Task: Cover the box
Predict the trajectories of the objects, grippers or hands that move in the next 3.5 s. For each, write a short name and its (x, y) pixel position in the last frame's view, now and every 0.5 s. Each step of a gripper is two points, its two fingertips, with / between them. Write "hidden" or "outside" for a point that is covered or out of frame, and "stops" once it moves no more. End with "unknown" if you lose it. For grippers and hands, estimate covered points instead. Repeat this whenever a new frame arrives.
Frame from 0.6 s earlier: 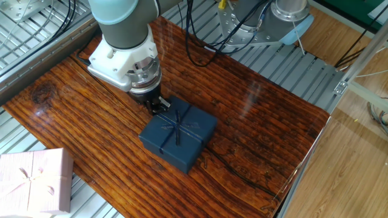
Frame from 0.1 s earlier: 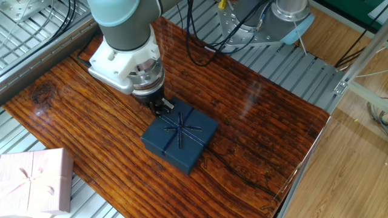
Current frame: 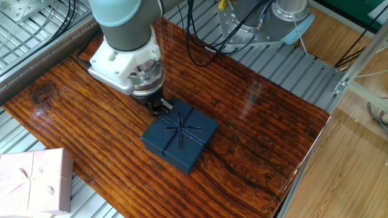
gripper: (156, 114)/(153, 113) (132, 110)/(132, 110) (144, 105)/(144, 105) (155, 102)/(155, 102) (164, 103)/(164, 103) (165, 108)/(165, 108) (165, 110)/(165, 109) (153, 103)/(152, 103)

